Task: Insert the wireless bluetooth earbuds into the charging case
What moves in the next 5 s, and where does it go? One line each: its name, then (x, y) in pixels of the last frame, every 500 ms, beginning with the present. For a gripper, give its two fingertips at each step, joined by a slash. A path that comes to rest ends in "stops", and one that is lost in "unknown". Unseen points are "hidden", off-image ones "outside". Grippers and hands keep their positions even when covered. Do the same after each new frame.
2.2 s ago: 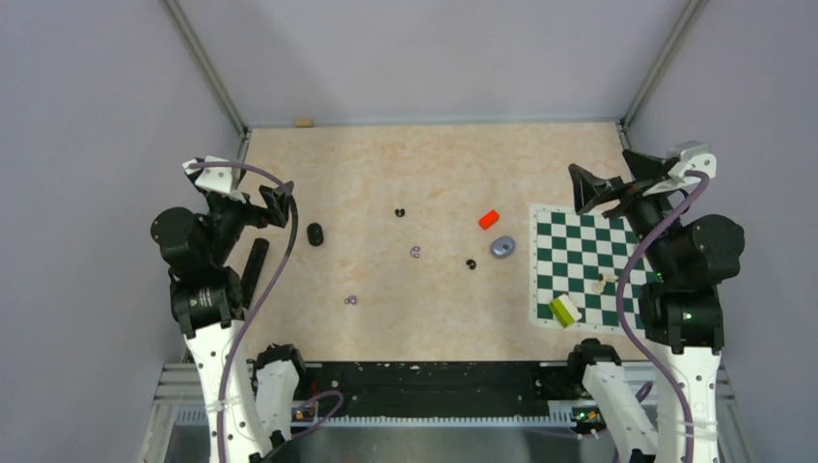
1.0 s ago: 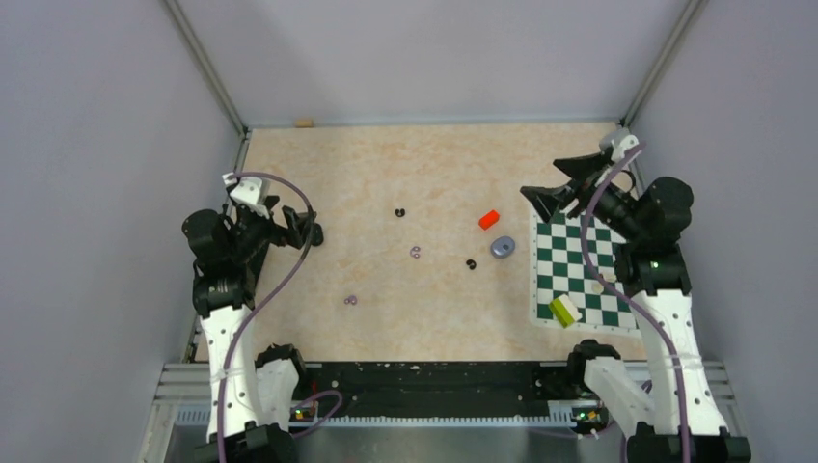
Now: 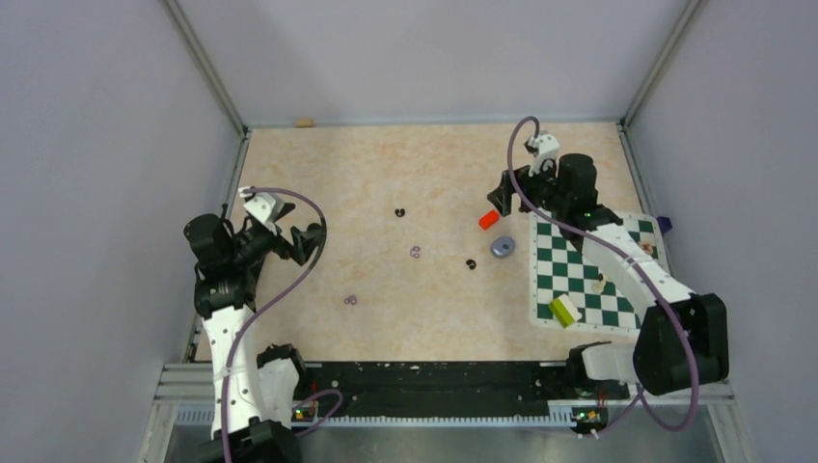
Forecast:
robot's right gripper: (489, 195)/(517, 184) (486, 211)/(513, 202) (486, 223)/(510, 211) (485, 245)/(506, 229) (485, 251)/(506, 234) (486, 256)/(505, 238) (489, 263)/(507, 245) (489, 264)/(507, 245) (487, 251)/(505, 231) (485, 250)/(502, 230) (486, 256)/(504, 237)

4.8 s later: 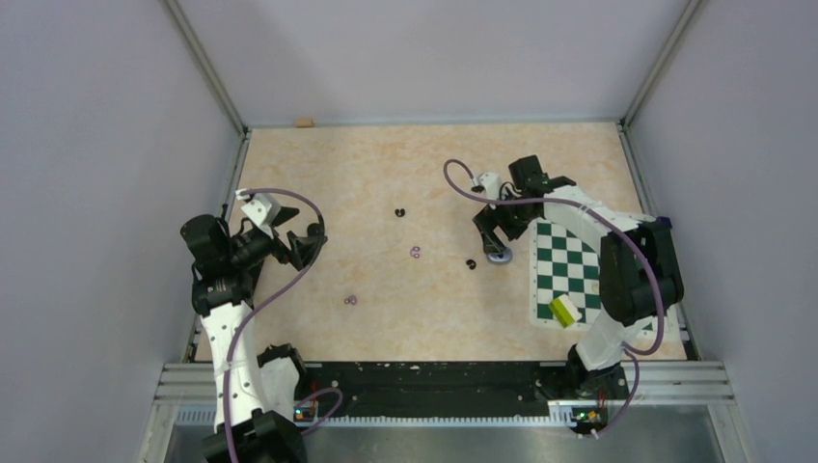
lavender-grey charging case: (498, 255) (499, 255) (498, 257) (498, 257) (497, 257) (498, 254) (497, 249) (495, 228) (484, 209) (468, 212) (461, 222)
robot's left gripper: (299, 210)/(326, 235) (299, 211)/(326, 235) (299, 211)/(325, 236) (300, 211)/(326, 236) (300, 211)/(326, 236) (300, 211)/(326, 236) (301, 212)/(326, 237) (314, 212)/(335, 239) (387, 163)/(397, 198) (448, 218)/(444, 244) (453, 223)/(451, 246)
robot's right gripper: (485, 251)/(503, 232) (488, 264)/(505, 246) (490, 265)/(504, 247) (494, 262)/(507, 246) (500, 261)/(511, 250) (497, 258)/(507, 250) (498, 258)/(504, 254) (499, 241)/(503, 237) (479, 201)/(482, 195) (469, 219)/(471, 212) (461, 228)/(463, 221)

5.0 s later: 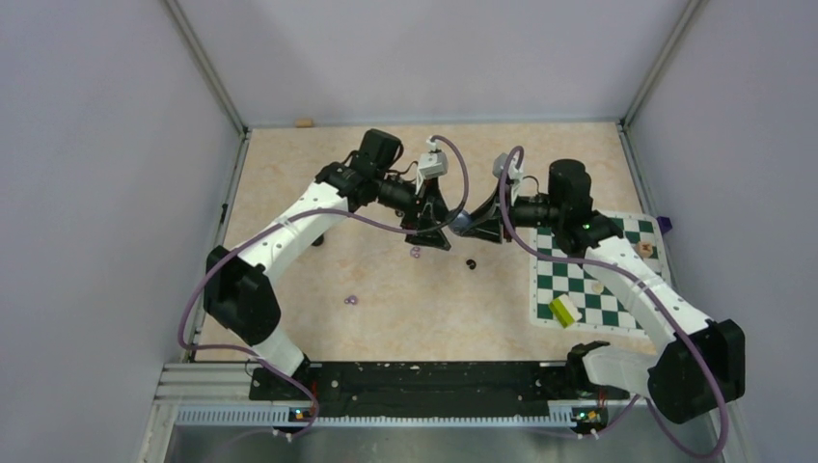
robot's right gripper: (461, 229)/(462, 222) (460, 233)/(460, 227) (460, 233)/(460, 227) (459, 234)/(460, 227) (460, 233)/(461, 227) (466, 236)/(470, 216) (474, 227)/(481, 205) (456, 236)/(461, 207) (454, 229)/(464, 202) (461, 219)/(475, 190) (465, 215)/(482, 185)

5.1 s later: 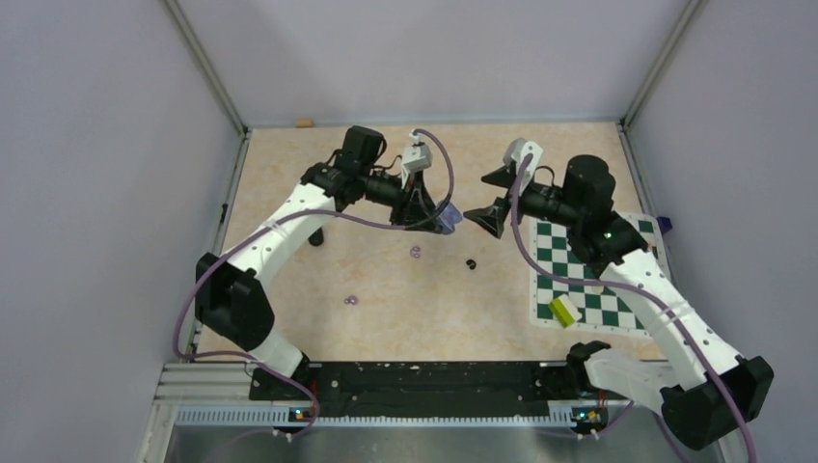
lavender-grey charging case: (446, 217) (380, 181) (352, 211) (353, 220) stops
robot's left gripper: (441, 219)/(441, 228) (378, 184)/(380, 193) (348, 218)/(351, 227) (351, 225)/(352, 235) stops
robot's right gripper: (465, 211)/(481, 179) (441, 203)/(453, 180) (415, 223)/(426, 212) (400, 253)/(412, 241) (402, 257)/(413, 244) (410, 268)/(418, 255) (411, 272)/(417, 261) (411, 251)/(417, 244) stops

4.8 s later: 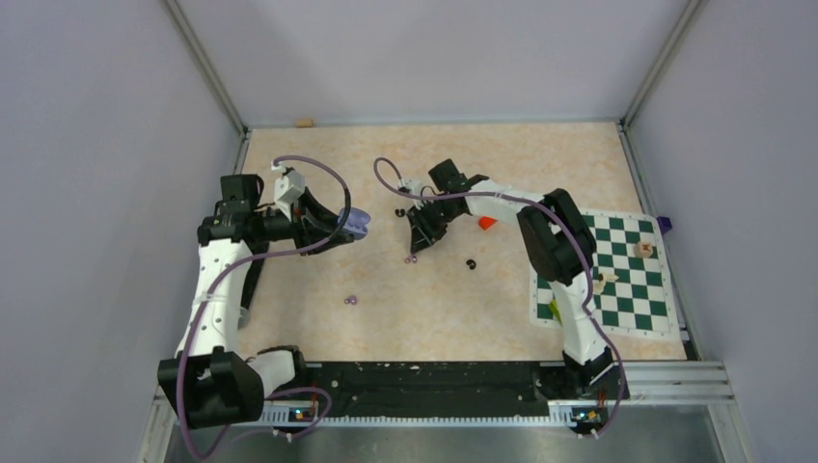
robot's right gripper: (412, 253)/(415, 249) (411, 259)/(414, 254) (413, 265)/(416, 261) (416, 262)/(420, 258) (425, 254)/(429, 252) (419, 261)/(422, 258) (419, 262)/(422, 259) (420, 263)/(422, 260) (417, 267)/(421, 263) (427, 261)/(430, 259) (427, 261)/(429, 260)

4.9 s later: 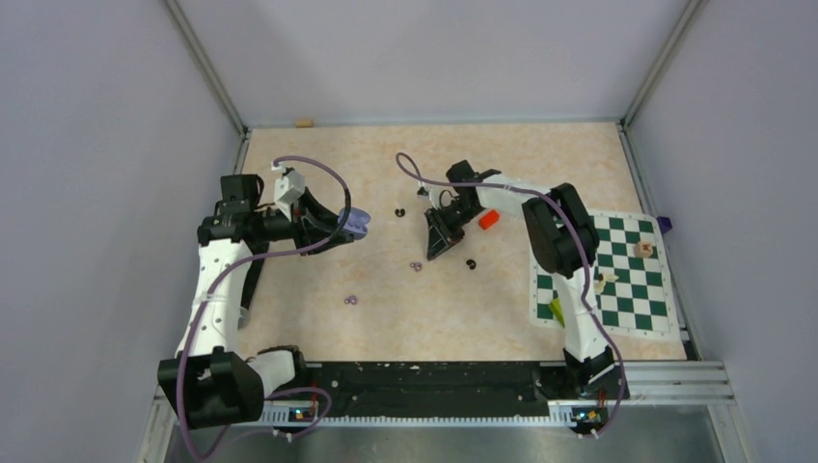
lavender-grey charging case: (355, 224) (355, 224) (355, 224) (355, 224) (355, 224) (358, 223) (394, 224) (402, 237) (405, 243) stops
purple earbud: (415, 266) (415, 267) (413, 268) (410, 271) (409, 270) (414, 243) (438, 209) (436, 228) (429, 243) (421, 255) (419, 255)
robot's left gripper: (352, 226)/(353, 236) (352, 226)/(353, 236) (352, 226)/(353, 236) (352, 226)/(353, 236) (352, 226)/(353, 236) (354, 227)/(355, 236) (387, 228)/(388, 237) (402, 245)/(402, 254) stops
robot's right gripper: (428, 260)/(430, 259) (422, 265)/(424, 264) (417, 269)/(419, 268) (414, 272)/(416, 271) (412, 272)/(412, 272) (418, 241)/(418, 241) (444, 207)/(444, 206) (444, 223)/(444, 222) (435, 239)/(435, 239) (425, 254)/(425, 253) (424, 252)/(424, 252)

